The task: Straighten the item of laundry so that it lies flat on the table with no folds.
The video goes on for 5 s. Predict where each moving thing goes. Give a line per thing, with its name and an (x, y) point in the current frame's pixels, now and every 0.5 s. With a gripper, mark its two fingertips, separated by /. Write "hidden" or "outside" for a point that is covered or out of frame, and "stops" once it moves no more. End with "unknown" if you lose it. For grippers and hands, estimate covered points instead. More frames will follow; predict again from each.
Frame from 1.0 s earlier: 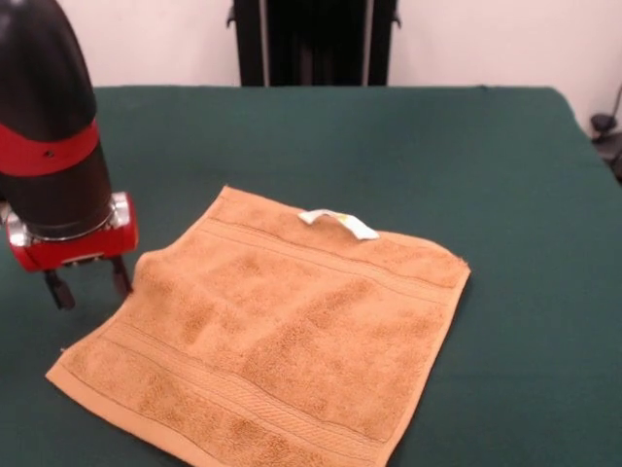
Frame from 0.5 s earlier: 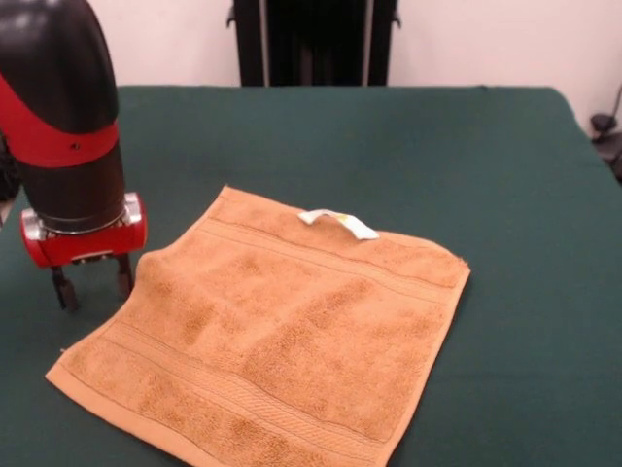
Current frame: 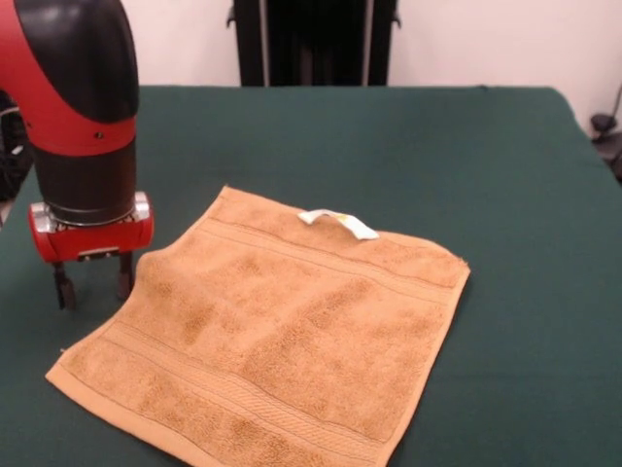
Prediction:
gripper: (124, 298)/(83, 305) (124, 296)/(82, 303) (123, 297)/(81, 304) (119, 291)/(77, 298) (103, 291)/(59, 297) (91, 303)/(46, 309) (97, 316)/(51, 322) (106, 318)/(60, 325) (124, 328)/(79, 335) (131, 341)/(85, 349) (111, 363)/(64, 370)

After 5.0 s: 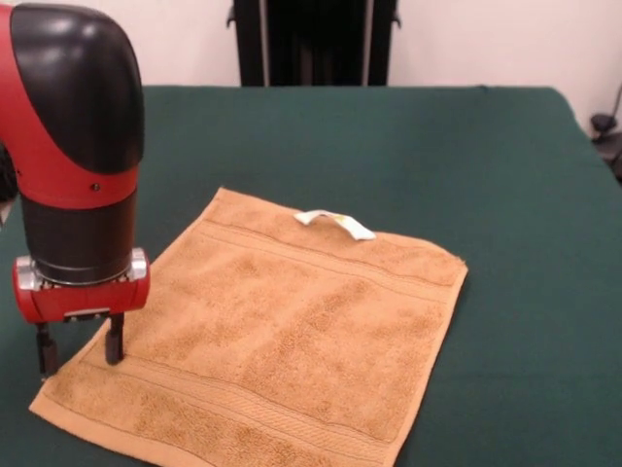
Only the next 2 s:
orange towel: (265, 340) (251, 347) stops
gripper: (111, 363)/(64, 370) (89, 384)/(39, 390) (87, 388)/(37, 394) (88, 385)/(38, 390) (88, 380)/(39, 385)

